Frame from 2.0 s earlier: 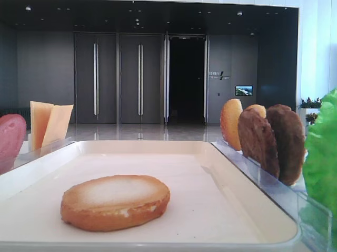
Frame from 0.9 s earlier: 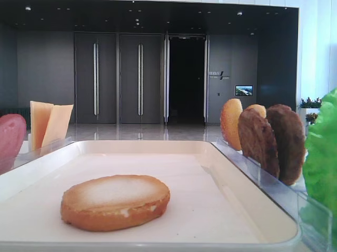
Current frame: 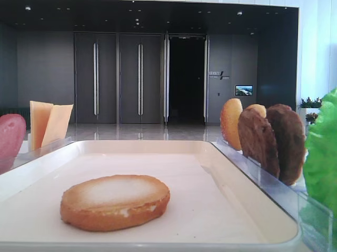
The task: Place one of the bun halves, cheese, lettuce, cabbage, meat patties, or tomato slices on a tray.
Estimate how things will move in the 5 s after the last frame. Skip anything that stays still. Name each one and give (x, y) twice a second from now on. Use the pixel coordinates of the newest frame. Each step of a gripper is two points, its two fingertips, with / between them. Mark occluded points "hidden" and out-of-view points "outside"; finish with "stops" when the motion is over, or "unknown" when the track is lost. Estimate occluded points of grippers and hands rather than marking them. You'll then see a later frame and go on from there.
green lettuce leaf: (324, 160) (324, 160) (324, 160) (324, 160) (326, 159) (327, 132) (312, 59) (279, 52) hidden hidden (52, 140)
robot's right gripper: outside outside outside outside outside outside outside outside outside outside/(28, 9) (72, 78)/(77, 85)

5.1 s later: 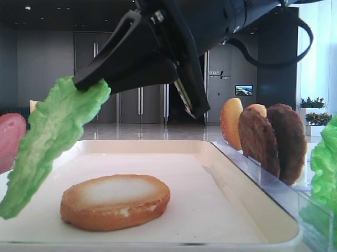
green lettuce leaf: (52, 140) (63, 144) (78, 147) (95, 151) (108, 172) (111, 186) stops
robot's right gripper: (72, 89)/(77, 95) (74, 97)/(79, 103) (110, 105)/(115, 110) (113, 109)/(117, 114) (109, 107)/(135, 135) (144, 115)/(176, 137) (248, 73)/(282, 88) outside outside outside outside

